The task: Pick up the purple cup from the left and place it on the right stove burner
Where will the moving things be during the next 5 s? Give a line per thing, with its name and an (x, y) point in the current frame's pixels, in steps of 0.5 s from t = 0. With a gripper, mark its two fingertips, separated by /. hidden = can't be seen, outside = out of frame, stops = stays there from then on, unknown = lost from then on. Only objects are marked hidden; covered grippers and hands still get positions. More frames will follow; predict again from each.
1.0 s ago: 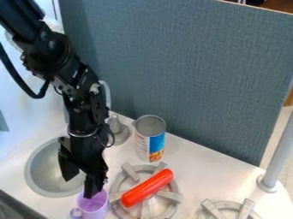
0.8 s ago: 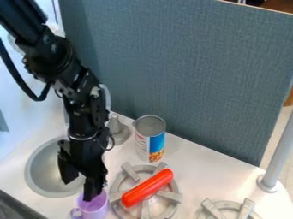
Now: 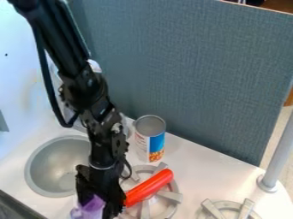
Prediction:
purple cup: (91, 207) (91, 207) (91, 207) (116, 195) (161, 174) (205, 200) (226, 212) (237, 217) (237, 217) (233, 217) (233, 217)
black robot gripper: (83, 204)/(106, 217) (86, 209)/(110, 217) (92, 212)/(102, 217) (118, 200)/(124, 208) (163, 179)/(169, 190) (206, 207)/(213, 214) (226, 217)/(233, 217) (239, 217)/(245, 217) (237, 217)/(250, 217) (220, 211)/(245, 217) (185, 197)/(212, 216)

